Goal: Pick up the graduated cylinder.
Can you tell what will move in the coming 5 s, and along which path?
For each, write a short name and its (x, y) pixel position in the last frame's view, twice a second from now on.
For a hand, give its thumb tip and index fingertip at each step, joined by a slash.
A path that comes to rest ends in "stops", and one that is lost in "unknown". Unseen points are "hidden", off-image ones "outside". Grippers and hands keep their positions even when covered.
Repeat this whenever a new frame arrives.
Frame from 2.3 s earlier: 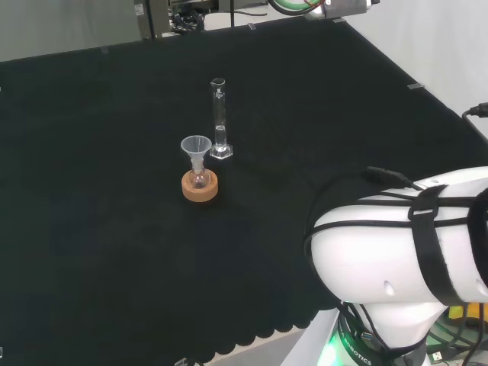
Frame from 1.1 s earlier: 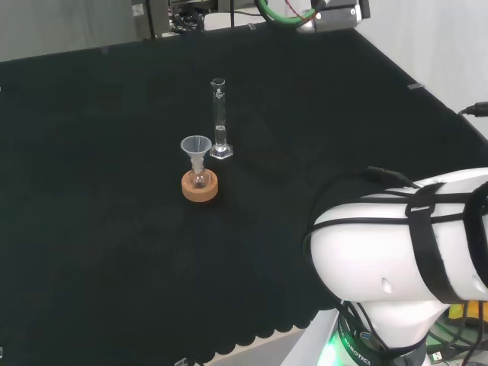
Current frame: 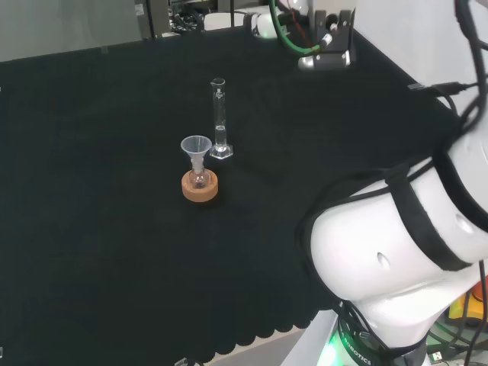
five-fingered robot hand: (247, 21)/(263, 2) (245, 34)/(260, 12) (243, 46)/(256, 22) (242, 58)/(253, 32) (234, 81)/(241, 57) (230, 99)/(234, 74) (232, 109)/(237, 80) (230, 117)/(232, 84) (225, 121)/(226, 88) (221, 121)/(221, 89) (216, 119)/(215, 86)

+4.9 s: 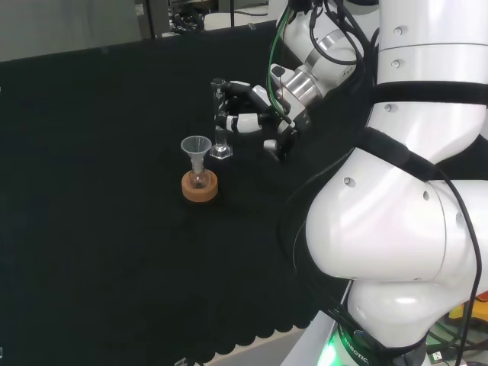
five-fingered robot hand: (217, 120)/(217, 87) (216, 120)/(213, 87) (217, 120)/(213, 89) (216, 120)/(211, 91) (215, 120)/(211, 95) (216, 121)/(210, 99) (216, 121)/(210, 100) (216, 121)/(210, 101) (214, 123)/(213, 105) stops

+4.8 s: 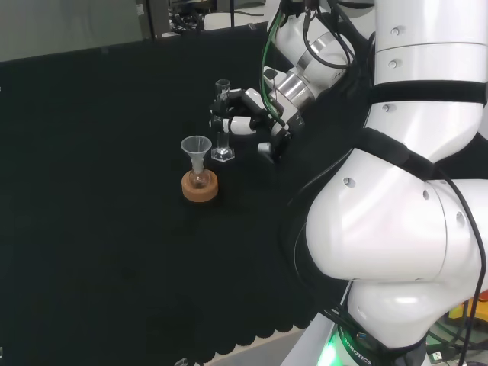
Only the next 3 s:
glass graduated cylinder: (223, 121) (220, 114) (225, 107) (234, 101) (239, 106) (244, 114) (249, 121)
five-fingered robot hand: (213, 124)/(213, 109) (209, 119)/(209, 104) (215, 113)/(213, 97) (223, 106)/(220, 91) (227, 111)/(224, 96) (231, 119)/(228, 103) (235, 127)/(231, 111)

